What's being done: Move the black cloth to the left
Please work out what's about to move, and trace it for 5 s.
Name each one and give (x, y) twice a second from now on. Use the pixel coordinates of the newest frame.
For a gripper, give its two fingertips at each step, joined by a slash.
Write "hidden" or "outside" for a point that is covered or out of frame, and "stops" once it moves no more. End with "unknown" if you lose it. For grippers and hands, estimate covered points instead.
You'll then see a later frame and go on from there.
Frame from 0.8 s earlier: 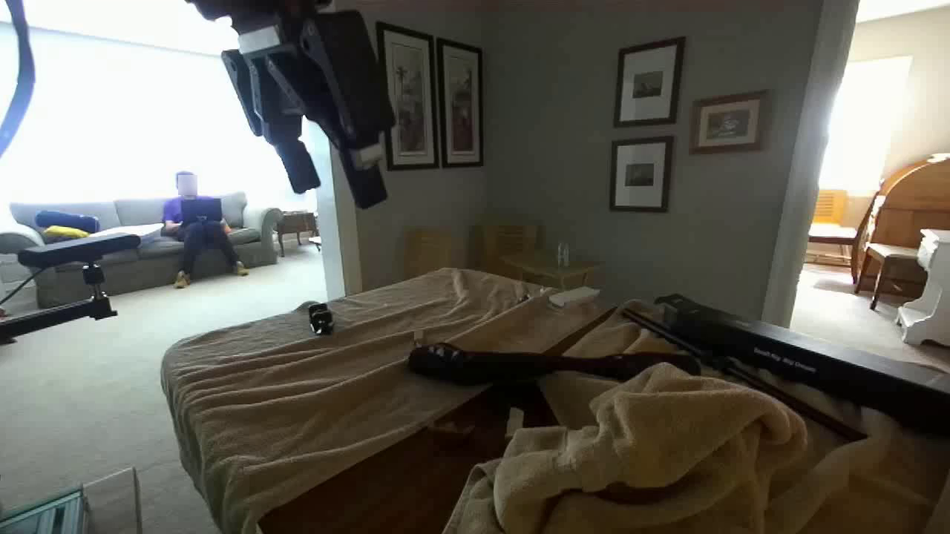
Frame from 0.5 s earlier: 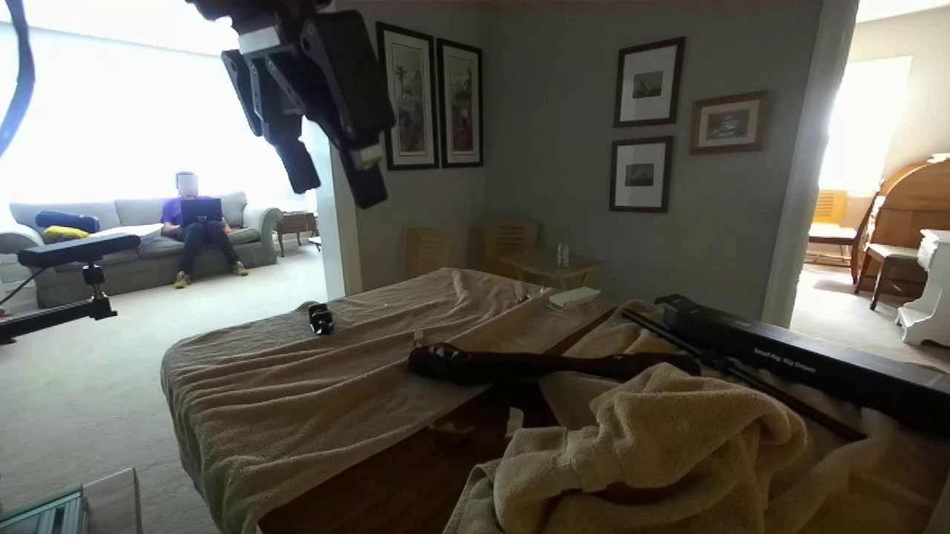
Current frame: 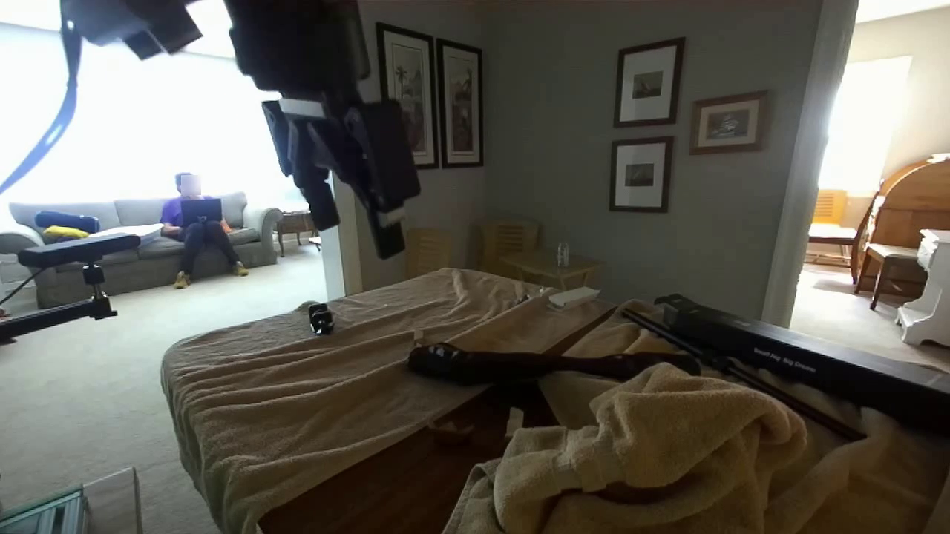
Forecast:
black cloth: (540, 365) (540, 365) (540, 365) (540, 365) (540, 365) (540, 365) (540, 364) (538, 355) (536, 346) (524, 318) (488, 284)
gripper: (391, 252)/(333, 228) (452, 287)/(404, 261) (469, 307)/(428, 284) (474, 308)/(432, 285) (487, 349)/(457, 314) (501, 366)/(476, 329) (515, 374)/(491, 339) (513, 375)/(497, 351) (508, 360)/(504, 354) (498, 313)/(498, 312) (463, 261)/(462, 261)

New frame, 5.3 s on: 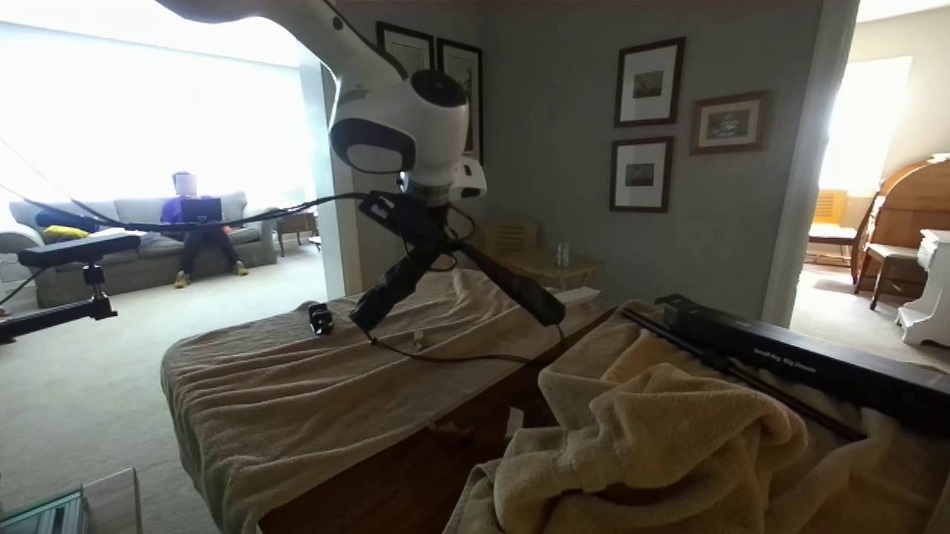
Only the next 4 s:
black cloth: (451, 274) (400, 277) (366, 298) (352, 320) stops
gripper: (425, 253)/(424, 253) (372, 255)/(371, 255) (339, 280)/(339, 280) (319, 313)/(319, 313) (322, 347)/(316, 347) (332, 323)/(303, 321) (353, 284)/(310, 274) (386, 294)/(343, 278) (433, 323)/(390, 305)

